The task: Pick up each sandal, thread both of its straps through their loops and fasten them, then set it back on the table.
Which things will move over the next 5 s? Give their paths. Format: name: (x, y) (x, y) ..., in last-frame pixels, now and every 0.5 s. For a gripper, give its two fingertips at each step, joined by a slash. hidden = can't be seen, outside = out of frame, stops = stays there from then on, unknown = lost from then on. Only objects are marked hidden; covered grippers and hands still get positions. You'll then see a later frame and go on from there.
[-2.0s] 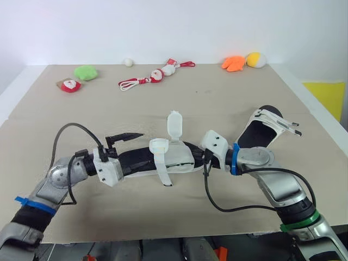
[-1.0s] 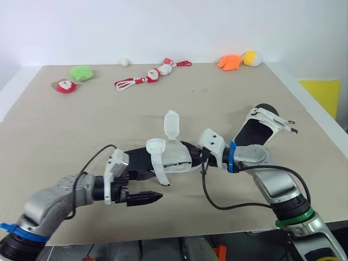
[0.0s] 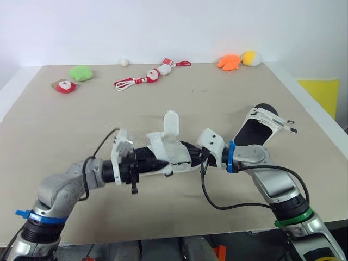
left gripper: (165, 163)/(170, 163) (165, 156)/(170, 155) (166, 153)/(171, 152) (166, 155)/(171, 155) (166, 157)/(171, 157) (168, 158)/(174, 161) (166, 155)/(175, 168) (157, 168)/(166, 188) (152, 183)/(163, 203) (162, 176)/(175, 190) (170, 176)/(177, 182)

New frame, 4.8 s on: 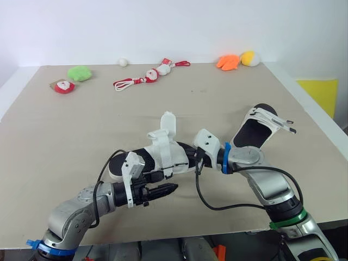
left gripper: (166, 174)/(178, 185) (173, 185)/(175, 185) (167, 211)/(169, 213) (155, 207)/(159, 219) (133, 183)/(139, 202) (141, 192)/(145, 170) (161, 204)/(170, 186) (171, 207)/(180, 193) (174, 197)/(178, 193) (175, 176)/(178, 172) (171, 153)/(173, 151)

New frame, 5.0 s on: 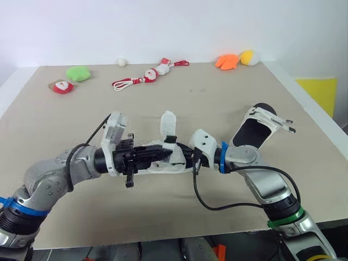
left gripper: (171, 153)/(173, 151) (174, 138)/(177, 135) (163, 133)/(165, 131) (158, 136)/(160, 134) (161, 136)/(162, 134) (162, 138)/(164, 136) (163, 136)/(165, 134) (165, 134)/(167, 132) (164, 129)/(166, 127) (158, 130)/(160, 128) (157, 136)/(158, 134)

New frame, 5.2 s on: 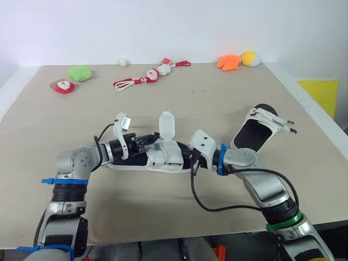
black and white strapped sandal: (153, 156) (153, 156) (153, 156) (152, 156) (152, 156) (152, 157) (152, 157) (151, 161) stops
left gripper: (157, 138)/(158, 135) (157, 123)/(160, 119) (160, 118)/(167, 111) (165, 119)/(173, 104) (171, 119)/(179, 105) (174, 118)/(181, 109) (177, 117)/(181, 114) (183, 141)/(187, 138) (178, 157)/(183, 146) (152, 136)/(162, 141) (152, 159)/(156, 159)

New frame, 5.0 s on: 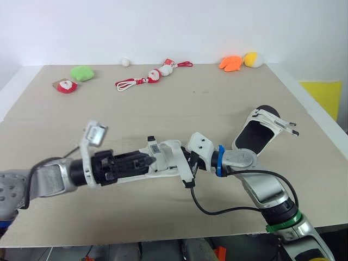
left gripper: (152, 159)/(156, 159) (178, 153)/(181, 151) (189, 150)/(192, 148) (180, 146)/(183, 145) (173, 143)/(177, 141) (175, 142)/(179, 140) (177, 141)/(181, 138) (180, 141)/(183, 138) (182, 141)/(185, 139) (183, 142)/(186, 140) (177, 137)/(180, 134)

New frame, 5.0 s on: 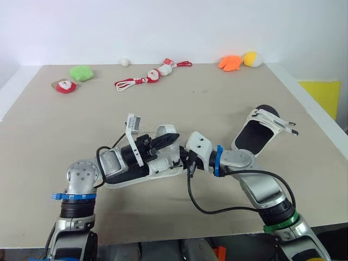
left gripper: (177, 137)/(180, 134) (177, 140)/(180, 137) (176, 144)/(180, 142) (176, 148)/(179, 146) (173, 151)/(176, 149) (174, 147)/(177, 145) (175, 143)/(178, 141) (175, 142)/(178, 140) (175, 144)/(178, 142) (174, 136)/(177, 133) (175, 140)/(178, 137)

